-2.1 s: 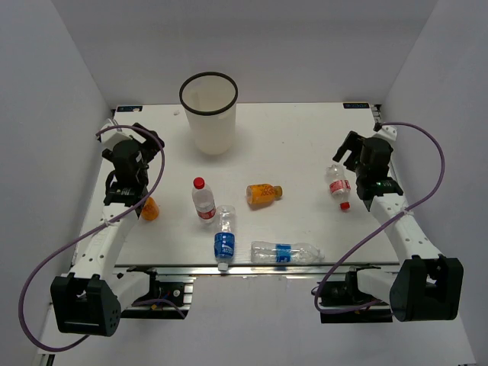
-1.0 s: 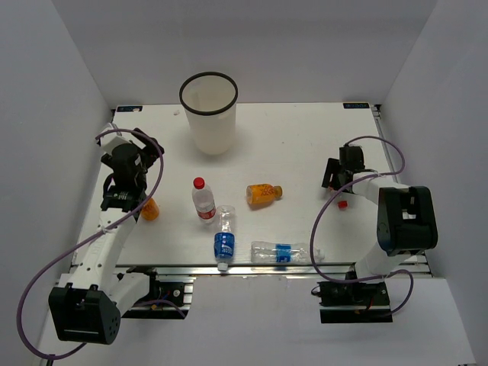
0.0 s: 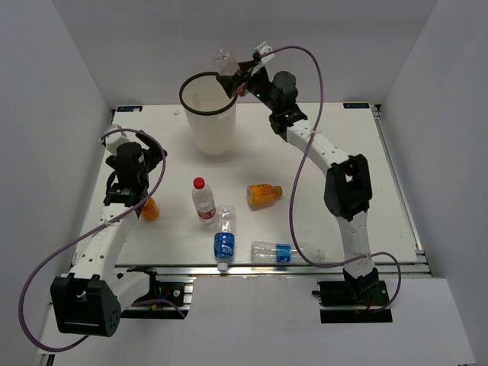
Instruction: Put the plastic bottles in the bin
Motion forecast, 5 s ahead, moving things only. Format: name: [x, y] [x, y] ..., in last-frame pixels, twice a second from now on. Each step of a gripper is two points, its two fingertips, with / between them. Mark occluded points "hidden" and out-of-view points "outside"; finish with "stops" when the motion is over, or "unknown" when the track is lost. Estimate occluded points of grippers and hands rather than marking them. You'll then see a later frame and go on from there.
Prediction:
small red-capped clear bottle: [230, 72] [211, 68] hidden hidden hidden hidden hidden hidden hidden hidden hidden
small orange bottle: [147, 207] [147, 207] [147, 207] [147, 207] [148, 207] [150, 205] [154, 177] [169, 89] [207, 81] [205, 94] hidden
robot's left gripper: [137, 160]/[157, 144] [137, 164]/[157, 148] [131, 174]/[149, 154] [128, 193]/[145, 172] [133, 208]/[150, 188] [140, 211]/[155, 196] [142, 199]/[155, 186] [160, 88]/[175, 78] [199, 83]/[215, 77] [188, 82]/[211, 74] [195, 143]/[221, 139]
robot's right gripper: [218, 76]/[234, 64] [196, 70]/[213, 58] [194, 79]/[213, 66] [198, 82]/[216, 65] [250, 124]/[270, 109] [270, 150]/[291, 143] [283, 151]/[306, 147] [294, 157]/[317, 156] [299, 160]/[322, 160] stops

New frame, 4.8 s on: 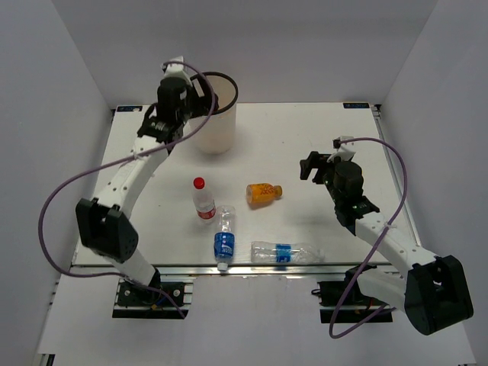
tall red-capped clear bottle: [204, 201] [204, 201] [204, 201] [205, 202] [204, 153] [195, 88] [196, 79] [205, 105] [212, 124] [215, 120] [215, 120]
clear bottle with narrow blue label: [287, 253] [287, 253] [287, 253] [287, 253] [287, 253] [287, 253] [287, 253] [287, 253] [287, 253] [289, 254] [284, 237]
robot's left gripper: [192, 103]/[217, 97] [195, 161]/[221, 159] [188, 180]/[215, 178] [196, 189]/[210, 189] [192, 156]/[207, 154] [181, 76]/[198, 71] [188, 78]/[202, 75] [179, 85]/[201, 80] [183, 95]/[207, 90] [170, 124]/[195, 118] [167, 116]/[193, 108]
robot's right gripper: [301, 161]/[325, 161] [301, 164]/[325, 164] [301, 164]/[324, 164] [302, 164]/[326, 164] [303, 164]/[327, 164] [303, 164]/[327, 164] [305, 165]/[329, 165] [301, 173]/[324, 170] [270, 216]/[285, 200] [266, 264]/[275, 242] [268, 251]/[273, 239]

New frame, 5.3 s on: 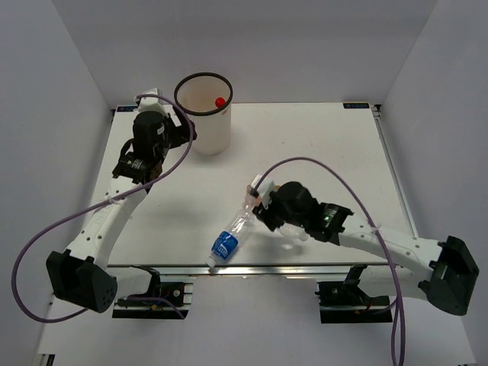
clear bottle with narrow blue label: [278, 218] [256, 98] [222, 60] [206, 87] [198, 102] [202, 98] stops
clear bottle with wide blue label: [230, 238] [230, 238] [230, 238] [230, 238] [230, 238] [230, 238] [230, 238] [230, 206] [224, 144] [181, 65] [188, 79]
robot's left gripper: [167, 130]/[192, 123] [150, 154]/[173, 140] [154, 168]/[176, 154] [160, 173]/[182, 160] [171, 170]/[193, 160] [215, 182]/[235, 187] [230, 209]/[249, 217] [239, 222]/[246, 225] [214, 116]/[228, 116] [164, 39]/[178, 35] [183, 60]/[196, 61]
robot's right gripper: [257, 216]/[265, 203] [237, 82]/[252, 74] [210, 53]/[222, 47] [195, 75]/[211, 63] [190, 83]/[206, 68] [241, 78]/[261, 60] [292, 139]/[316, 131] [300, 149]/[326, 144] [302, 149]/[327, 145] [297, 155]/[321, 151] [282, 166]/[302, 154]

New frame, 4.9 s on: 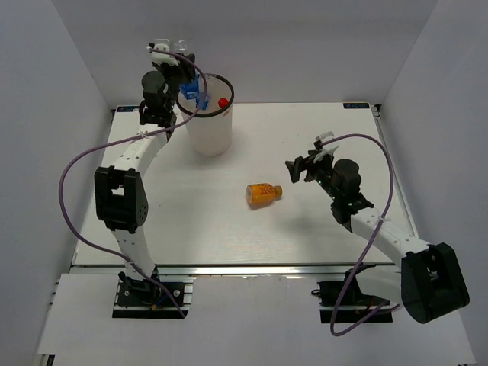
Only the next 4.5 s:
clear bottle with wide blue label: [187, 76] [191, 95] stops
orange bottle with printed label: [264, 194] [264, 194] [264, 194] [264, 192] [259, 183] [225, 86] [207, 76] [204, 98] [203, 107] [203, 108]
robot's left gripper: [180, 54]/[193, 55] [181, 79]/[204, 81] [171, 52]/[196, 53] [153, 120]/[176, 110] [159, 163]/[179, 151] [155, 172]/[175, 158] [154, 173]/[174, 159] [153, 174]/[173, 161] [151, 174]/[172, 160] [146, 164]/[166, 149]
robot's right gripper: [286, 161]/[308, 151] [269, 189]/[281, 170] [258, 194]/[264, 173] [257, 204]/[261, 183] [253, 194]/[257, 178] [214, 99]/[227, 80] [194, 78]/[209, 66] [190, 92]/[208, 78] [192, 83]/[210, 68] [287, 122]/[312, 120]

